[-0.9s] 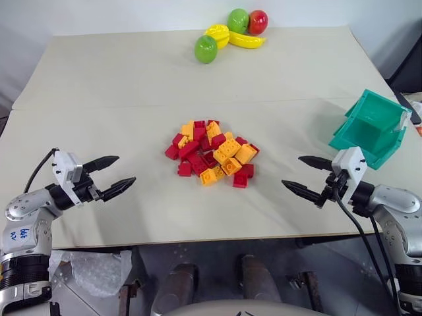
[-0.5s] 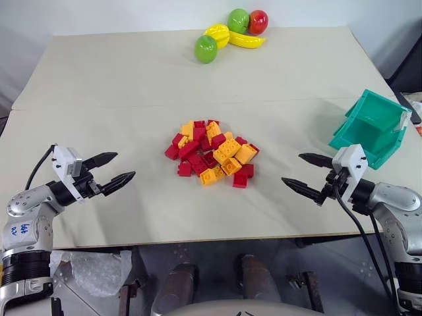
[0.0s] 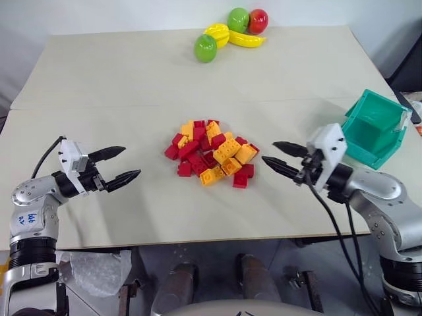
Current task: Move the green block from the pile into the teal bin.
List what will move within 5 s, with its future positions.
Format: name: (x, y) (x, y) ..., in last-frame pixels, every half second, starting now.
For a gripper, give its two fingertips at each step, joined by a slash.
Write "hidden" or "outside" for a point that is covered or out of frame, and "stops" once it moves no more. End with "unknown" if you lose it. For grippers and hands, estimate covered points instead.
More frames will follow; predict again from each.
green block: hidden hidden hidden hidden (220, 153) (220, 153) (220, 152) (219, 152) (219, 153) (223, 149) (245, 131)
small orange block: (228, 138) (229, 137) (234, 132) (238, 120) (242, 111) (243, 112) (243, 112) (242, 112) (242, 112) (242, 111) (246, 112)
long orange block: (227, 151) (227, 151) hidden hidden (297, 135) (297, 135) (296, 135) hidden hidden hidden hidden
square orange block: (245, 154) hidden hidden hidden (269, 178) (270, 178) (269, 177) (268, 177) (269, 177) (269, 177) (272, 178)
square orange block: (231, 167) (229, 167) (225, 166) (225, 166) (225, 166) (226, 166) (226, 165) (233, 167) (246, 170) (255, 169) (258, 170)
red block: (218, 141) (217, 140) hidden hidden hidden (251, 135) (251, 135) hidden hidden hidden hidden
red block: (240, 143) (239, 143) hidden hidden hidden (257, 156) (256, 156) (255, 156) (255, 156) (255, 155) (259, 156)
red block: (253, 151) hidden hidden hidden hidden (270, 157) (270, 157) (269, 157) (269, 157) (270, 157) (274, 158)
red block: (247, 171) hidden hidden hidden (240, 177) (240, 177) (239, 176) (239, 176) (239, 176) (239, 177) (243, 177)
red block: (240, 180) (239, 180) (236, 181) (234, 185) (234, 188) (235, 188) (235, 188) (234, 188) (234, 188) (234, 188) (237, 188)
left gripper: (126, 148)/(141, 171) (147, 148)/(154, 178) (148, 145)/(155, 176) (147, 142)/(156, 173) (146, 142)/(156, 171) (147, 140)/(157, 170) (149, 143)/(156, 174) (145, 149)/(153, 181) (143, 159)/(152, 191) (145, 161)/(156, 194) (166, 151)/(175, 185)
right gripper: (272, 144)/(261, 157) (210, 146)/(209, 149) (191, 137)/(193, 142) (202, 137)/(204, 143) (217, 134)/(219, 139) (265, 132)/(261, 140) (305, 135)/(292, 158) (281, 132)/(270, 159) (242, 138)/(238, 164) (223, 141)/(222, 160) (246, 126)/(242, 143)

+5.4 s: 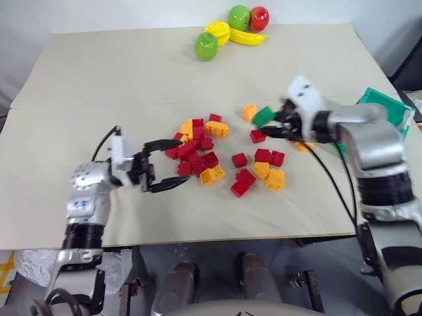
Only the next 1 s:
green block: (263, 117) (337, 117) (366, 127)
left gripper: (183, 143)/(191, 177) (220, 119)/(228, 152) (230, 108)/(240, 136)
right gripper: (264, 115)/(258, 130) (341, 110)/(333, 117) (373, 112)/(361, 117)

